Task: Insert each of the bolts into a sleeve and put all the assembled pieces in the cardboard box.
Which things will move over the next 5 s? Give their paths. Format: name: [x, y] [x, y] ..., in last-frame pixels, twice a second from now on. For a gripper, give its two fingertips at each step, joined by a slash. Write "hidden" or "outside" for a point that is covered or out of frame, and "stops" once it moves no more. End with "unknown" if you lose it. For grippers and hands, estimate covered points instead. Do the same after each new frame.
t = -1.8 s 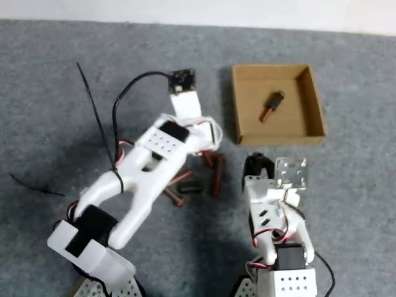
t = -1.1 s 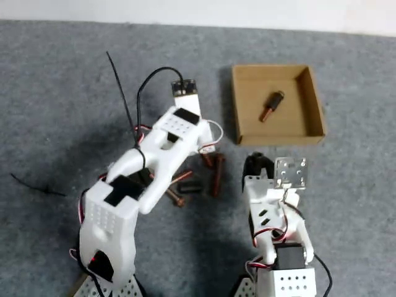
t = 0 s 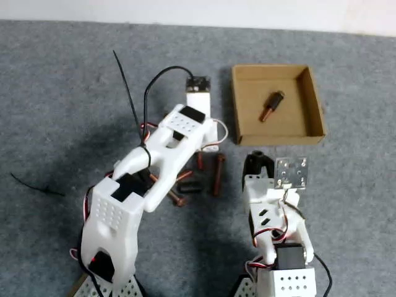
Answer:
copper bolt: [200, 149] [192, 149] [186, 140] [185, 131] [180, 128] [173, 127] [181, 134] [187, 137] stops
black sleeve: [256, 161] [256, 161] [253, 161] [250, 161] [244, 161] [239, 156] [219, 155] [207, 157] [203, 160] [200, 163] [200, 160]
left gripper: [195, 145]/[204, 145] [187, 142]/[197, 142] [182, 133]/[191, 134] [183, 127]/[193, 127] [176, 125]/[188, 124] [166, 123]/[181, 120] [173, 130]/[188, 127] [178, 134]/[193, 132] stops
right gripper: [250, 156]/[263, 157] [250, 156]/[263, 157] [246, 157]/[259, 156] [243, 157]/[256, 156] [237, 157]/[250, 155] [231, 152]/[244, 150] [211, 153]/[224, 148] [199, 155]/[211, 148] [195, 158]/[207, 150] [191, 161]/[203, 152] [192, 157]/[203, 148]

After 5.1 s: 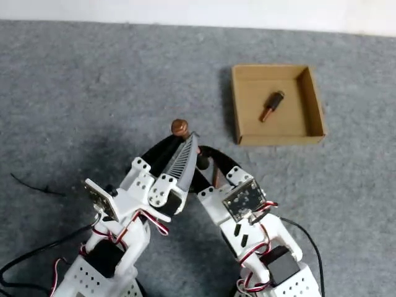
copper bolt: [189, 139] [195, 144] [198, 149] [201, 155] [212, 156] [217, 145] [236, 138] [262, 104] [272, 107] hidden hidden
black sleeve: [200, 159] [203, 155] [202, 156] [202, 157] [212, 155] [216, 144] [236, 137] [262, 103] [273, 105] hidden hidden
left gripper: [179, 135]/[195, 132] [186, 139]/[201, 138] [175, 130]/[189, 130] [163, 122]/[177, 121] [158, 118]/[173, 118] [160, 124]/[163, 124] [146, 124]/[150, 124] [149, 139]/[153, 140] [148, 145]/[152, 146] stops
right gripper: [192, 156]/[204, 147] [195, 152]/[207, 144] [194, 152]/[207, 144] [192, 153]/[207, 145] [202, 152]/[217, 144] [206, 140]/[221, 134] [227, 132]/[242, 128] [254, 99]/[268, 99] [265, 101]/[279, 104] [260, 107]/[282, 108] [252, 112]/[283, 110]

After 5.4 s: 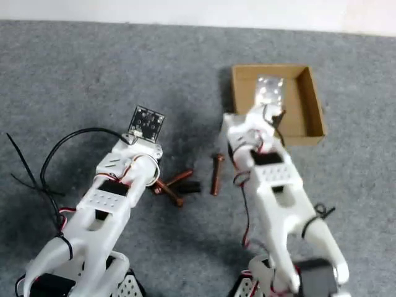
black sleeve: [189, 187] [189, 187] [189, 187] [189, 187] [189, 187] hidden hidden hidden hidden hidden [204, 151]
left gripper: [148, 146]/[152, 147] [140, 145]/[144, 146] [132, 145]/[137, 145] [126, 144]/[131, 145] stops
right gripper: [246, 116]/[284, 111] [224, 139]/[255, 131] [201, 162]/[225, 150] [183, 182]/[201, 167] [182, 191]/[195, 174] [181, 192]/[192, 176] [180, 192]/[190, 178] [179, 191]/[188, 179] [181, 189]/[188, 179] [188, 175]/[197, 166] [198, 155]/[210, 148]

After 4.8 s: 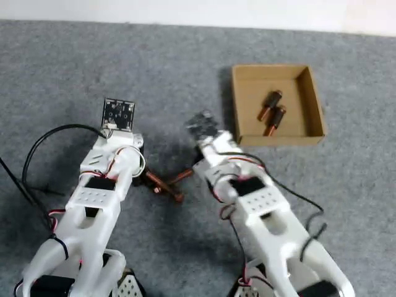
black sleeve: [201, 154] [209, 146] [215, 139] [220, 138] [225, 137] [235, 132] [243, 128] stops
left gripper: [126, 144]/[131, 145] [126, 144]/[131, 145] [128, 145]/[134, 146] [149, 153]/[154, 159] [170, 161]/[174, 172] [171, 167]/[174, 182] [166, 171]/[168, 189] [159, 173]/[160, 191] [159, 175]/[158, 192] [162, 178]/[158, 194] [169, 176]/[165, 193]
right gripper: [196, 157]/[207, 150] [202, 152]/[214, 145] [208, 144]/[221, 139] [213, 142]/[226, 137] [217, 140]/[231, 136] [228, 134]/[242, 132] [235, 130]/[249, 129] stops

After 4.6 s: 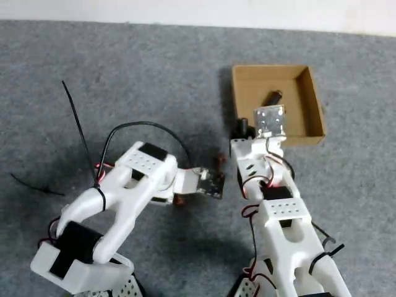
black sleeve: [243, 128] [243, 128] [244, 127] [246, 126] [246, 126] [248, 125] [267, 114] [273, 119] [277, 123] stops
copper bolt: [165, 189] [166, 188] [169, 187] [172, 187] [171, 186] [172, 186] hidden hidden hidden hidden hidden
left gripper: [162, 178]/[158, 195] [171, 175]/[167, 192] [175, 175]/[170, 191] [176, 176]/[169, 191] [173, 174]/[167, 190] [174, 173]/[171, 189] [185, 173]/[185, 188] [182, 169]/[183, 181] [179, 166]/[181, 176] [179, 166]/[180, 175] [175, 160]/[178, 168]
right gripper: [235, 130]/[249, 129] [236, 130]/[250, 128] [237, 129]/[251, 128] [238, 128]/[253, 127] [238, 128]/[252, 127] [241, 127]/[255, 126] [259, 114]/[274, 114] [265, 119]/[280, 121] [269, 123]/[283, 126] stops

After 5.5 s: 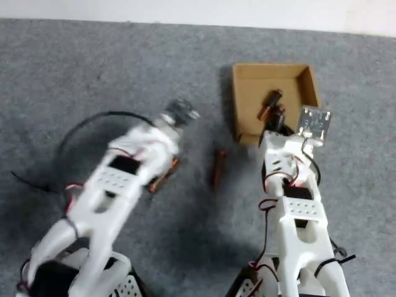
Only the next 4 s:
black sleeve: [277, 123] [262, 123] [249, 124] [250, 124] [252, 125] [235, 129] [215, 136] [195, 150] [194, 151]
copper bolt: hidden [155, 124] [154, 119] [154, 118] [153, 117] [147, 115] [139, 112] [156, 118] [170, 126]
left gripper: [155, 134]/[163, 139] [153, 119]/[162, 123] [152, 115]/[161, 118] [151, 114]/[160, 117] [151, 113]/[160, 116] [144, 114]/[155, 115] [134, 113]/[146, 110] [151, 117]/[162, 115] [162, 124]/[174, 122]
right gripper: [269, 123]/[283, 126] [254, 123]/[269, 124] [241, 125]/[256, 124] [242, 124]/[258, 124] [244, 124]/[259, 123] [227, 128]/[243, 126] [206, 136]/[222, 132] [187, 151]/[201, 143] [186, 152]/[200, 144]

